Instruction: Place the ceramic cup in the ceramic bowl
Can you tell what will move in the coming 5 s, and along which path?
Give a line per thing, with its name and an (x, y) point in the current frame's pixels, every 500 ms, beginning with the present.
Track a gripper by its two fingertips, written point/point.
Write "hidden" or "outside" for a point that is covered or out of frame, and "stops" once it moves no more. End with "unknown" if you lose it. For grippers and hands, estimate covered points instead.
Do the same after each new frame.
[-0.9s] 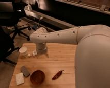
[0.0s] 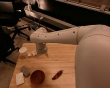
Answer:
white ceramic cup: (24, 52) (24, 52) (24, 52) (24, 52) (24, 52) (24, 52) (24, 52) (24, 52) (24, 52) (27, 53) (31, 56)
white plastic bottle: (37, 53) (37, 53) (37, 53) (37, 53) (37, 53) (37, 53) (37, 53) (37, 53) (37, 52) (39, 52) (40, 52)
robot's right gripper: (39, 58)/(49, 56) (39, 58)/(49, 56) (39, 58)/(49, 56) (39, 58)/(49, 56) (32, 55)/(43, 53) (22, 51)/(32, 48) (20, 50)/(30, 47) (21, 51)/(31, 48) (25, 52)/(29, 50) (28, 53)/(29, 53) (35, 55)/(36, 55)

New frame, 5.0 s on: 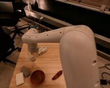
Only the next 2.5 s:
white ceramic cup: (31, 56) (30, 64) (33, 71) (36, 75) (36, 76) (37, 77)
robot's right gripper: (35, 55)/(36, 55) (35, 63)/(36, 63) (38, 68)/(39, 68) (37, 76)/(44, 72) (34, 77)/(47, 71) (35, 76)/(48, 71)

